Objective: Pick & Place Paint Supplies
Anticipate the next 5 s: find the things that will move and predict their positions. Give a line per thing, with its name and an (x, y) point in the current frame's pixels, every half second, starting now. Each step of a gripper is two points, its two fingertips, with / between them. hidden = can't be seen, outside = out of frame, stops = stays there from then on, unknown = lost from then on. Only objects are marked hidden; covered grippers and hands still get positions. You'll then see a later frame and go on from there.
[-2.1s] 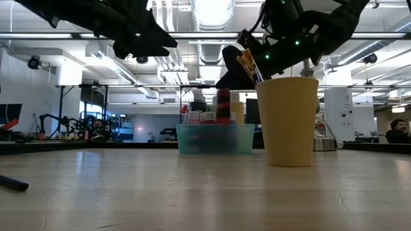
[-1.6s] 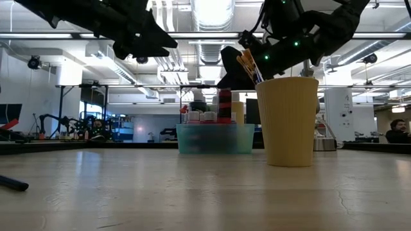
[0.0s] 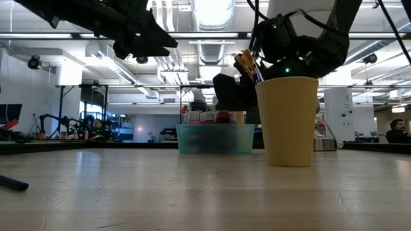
red paint bottle: (223, 123) (224, 126) (225, 130) stops
robot's right gripper: (217, 106)/(222, 107) (217, 111)/(223, 112) (218, 113)/(224, 114) (217, 114)/(226, 115) (213, 99)/(226, 102) (224, 55)/(232, 59) (274, 21)/(275, 26) outside/(296, 3) outside/(301, 1) (301, 4)/(300, 5) (300, 6)/(300, 6)

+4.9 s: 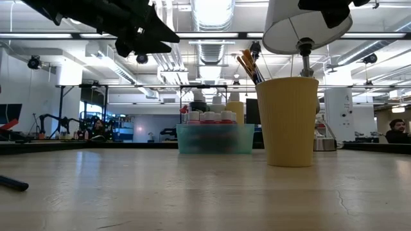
robot's left gripper: (168, 45)/(177, 35) (167, 48)/(177, 35) (143, 49)/(137, 33) (75, 26)/(49, 6) (24, 79)/outside outside outside outside outside outside outside

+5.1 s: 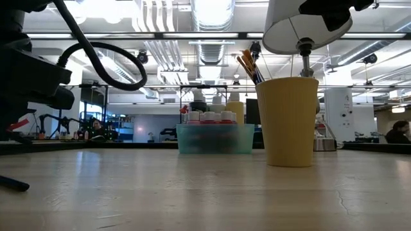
black-handled paintbrush: (13, 183) (36, 173) (42, 173) (42, 174) (46, 172) (60, 166) (76, 159) (91, 153) (97, 148) (105, 125) (112, 98)
robot's left gripper: outside outside outside outside outside outside outside (25, 149)/(25, 149) (38, 145)/(38, 145) (37, 113)/(37, 113) (55, 85)/(55, 85)
robot's right gripper: (301, 11)/(301, 11) (301, 11)/(301, 11) (301, 11)/(301, 11) (301, 11)/(301, 11) outside outside (232, 1)/(232, 1) (182, 46)/(182, 46) (167, 76)/(168, 75) (173, 92)/(174, 85) (176, 97)/(176, 90)

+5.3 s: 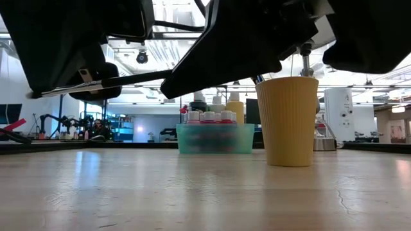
black-handled paintbrush: (116, 81) (155, 82) hidden hidden hidden hidden hidden hidden hidden hidden hidden
robot's left gripper: (55, 87)/(55, 86) (36, 84)/(15, 59) (105, 92)/(90, 79) outside outside outside outside outside outside outside outside
robot's right gripper: (174, 88)/(174, 88) (187, 86)/(187, 86) (325, 14)/(325, 14) outside outside outside outside outside outside outside outside

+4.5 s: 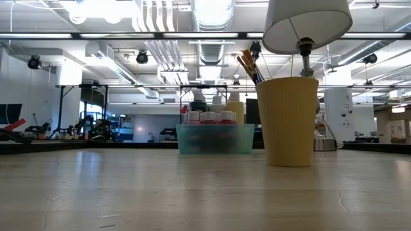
black-handled paintbrush: hidden hidden hidden hidden (278, 1) (290, 10) (282, 23) (278, 49) (276, 70) (274, 91) (272, 107)
robot's right gripper: outside outside outside outside outside outside outside (266, 28)/(265, 28) (267, 51)/(267, 52) (269, 74)/(268, 74) (272, 49)/(270, 60)

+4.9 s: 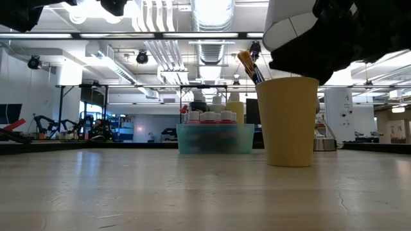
robot's left gripper: outside outside (132, 38)/(131, 38) (120, 70)/(119, 69) (114, 89)/(113, 89) (101, 101)/(100, 101) (100, 64)/(100, 64) (100, 56)/(99, 56) stops
robot's right gripper: (271, 60)/(270, 68) (300, 20)/(292, 32) (308, 52)/(308, 52) (319, 70)/(319, 70) (319, 82)/(319, 82) (319, 82)/(319, 82) (323, 56)/(323, 56) stops

